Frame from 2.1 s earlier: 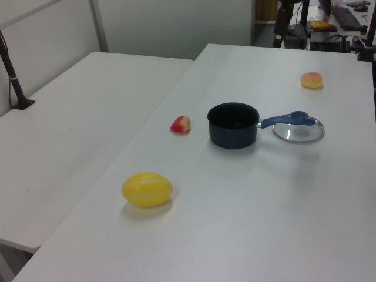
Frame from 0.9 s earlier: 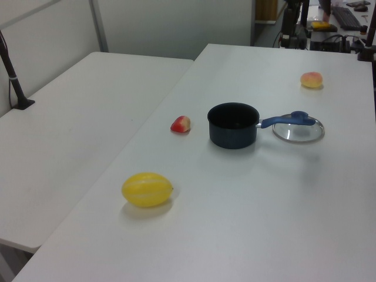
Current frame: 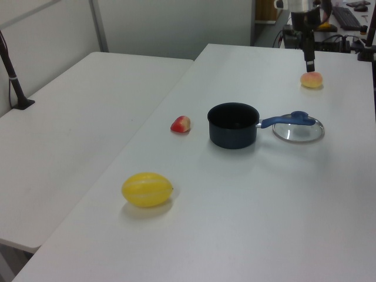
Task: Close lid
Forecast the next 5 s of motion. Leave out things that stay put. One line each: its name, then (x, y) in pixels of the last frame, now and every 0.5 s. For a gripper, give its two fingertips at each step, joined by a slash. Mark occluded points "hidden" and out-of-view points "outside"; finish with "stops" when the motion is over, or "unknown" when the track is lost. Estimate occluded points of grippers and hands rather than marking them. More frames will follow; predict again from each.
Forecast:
glass lid with blue knob: (298, 127) (298, 127) (298, 127) (298, 127) (298, 127) (298, 127) (298, 127) (298, 127) (298, 125) (297, 114) (302, 85)
gripper: (309, 60)/(310, 71) (317, 70)/(320, 81) (313, 81)/(315, 93) (308, 93)/(307, 106) (304, 100)/(302, 113) (300, 107)/(299, 120) (300, 112)/(299, 124) (299, 115)/(298, 125) (299, 114)/(298, 124) (298, 104)/(297, 113) (302, 70)/(302, 78)

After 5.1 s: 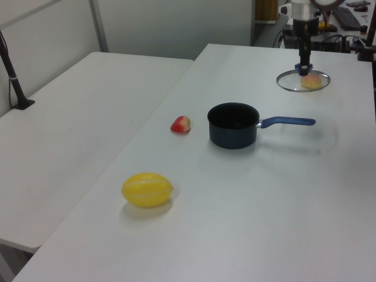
glass lid with blue knob: (303, 79) (280, 85) (255, 97) (240, 106) (234, 109) (233, 112) (232, 113) (231, 113) stops
gripper: (303, 67)/(303, 75) (283, 66)/(279, 72) (257, 86)/(250, 93) (243, 94)/(236, 102) (236, 96)/(230, 105) (235, 99)/(229, 108) (234, 100)/(227, 109) (234, 100)/(227, 109) (233, 102)/(227, 112) (233, 103)/(227, 113) (239, 82)/(230, 95)

